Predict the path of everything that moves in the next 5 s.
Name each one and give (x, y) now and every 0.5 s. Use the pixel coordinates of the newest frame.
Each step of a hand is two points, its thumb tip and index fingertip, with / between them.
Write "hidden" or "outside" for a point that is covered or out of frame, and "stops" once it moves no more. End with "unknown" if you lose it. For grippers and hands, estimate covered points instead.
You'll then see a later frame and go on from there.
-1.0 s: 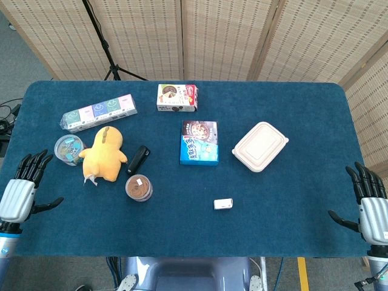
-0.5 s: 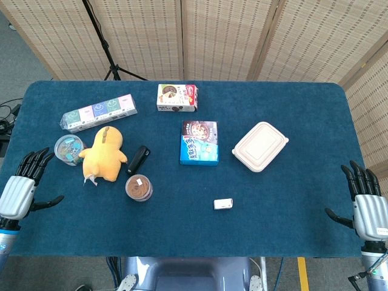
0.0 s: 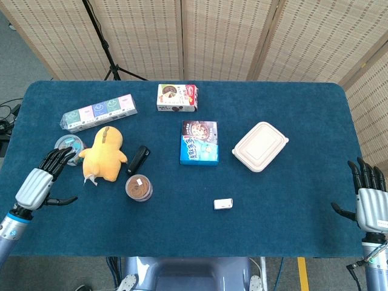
left robot hand: (77, 198)/(75, 153) (95, 181)/(99, 141) (121, 167)/(127, 132) (131, 170)/(137, 137) (129, 185)/(136, 151) (124, 199)/(133, 163) (122, 184)/(134, 147) (128, 171)/(135, 137) (128, 179)/(135, 147) (123, 195)/(133, 161) (120, 203)/(133, 166)

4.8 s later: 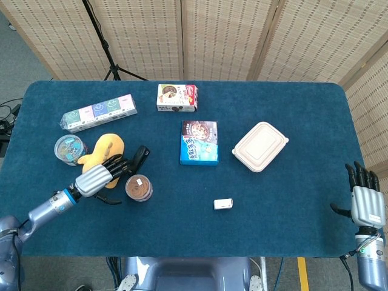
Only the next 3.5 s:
left robot hand: (121, 202)/(132, 167) (119, 204)/(134, 164) (116, 189)/(133, 151) (123, 185)/(136, 150) (128, 184)/(138, 151) (125, 198)/(137, 164) (121, 202)/(134, 165) (109, 188)/(122, 148)
right robot hand: (330, 204)/(346, 164) (335, 203)/(352, 164) (336, 199)/(356, 160) (342, 196)/(362, 157) (345, 194)/(367, 155) (343, 194)/(365, 156) (342, 195)/(363, 156) (338, 197)/(358, 157)

